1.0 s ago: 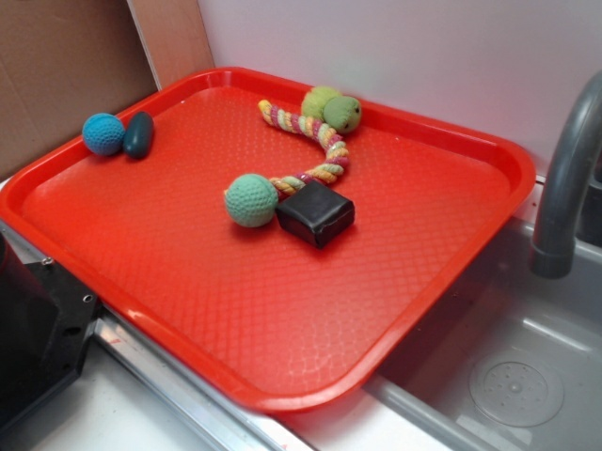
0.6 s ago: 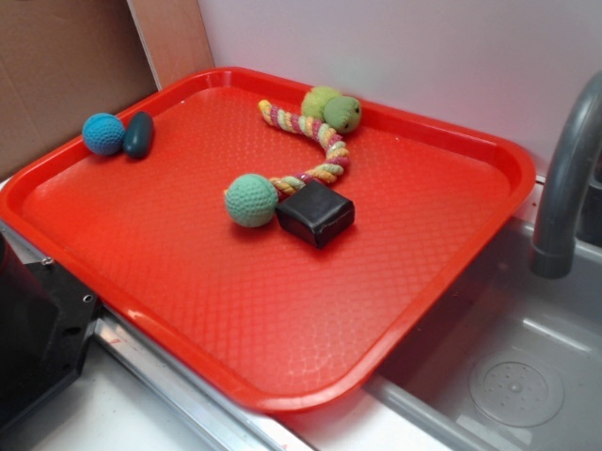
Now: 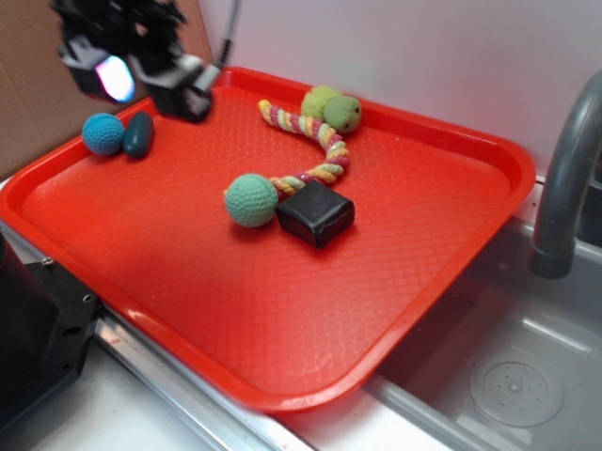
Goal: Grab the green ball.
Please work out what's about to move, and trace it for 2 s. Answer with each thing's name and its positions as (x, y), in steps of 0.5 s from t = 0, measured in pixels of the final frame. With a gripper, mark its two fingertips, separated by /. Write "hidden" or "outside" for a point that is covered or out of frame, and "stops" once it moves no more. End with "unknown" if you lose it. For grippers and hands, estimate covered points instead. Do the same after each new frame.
mint green crocheted ball: (251, 200) (252, 200) (254, 200) (229, 203) (130, 116)
robot's right gripper: (135, 108)/(195, 123) (212, 191)/(285, 183) (226, 207)/(294, 201) (235, 204)/(279, 200) (147, 124)/(172, 126)

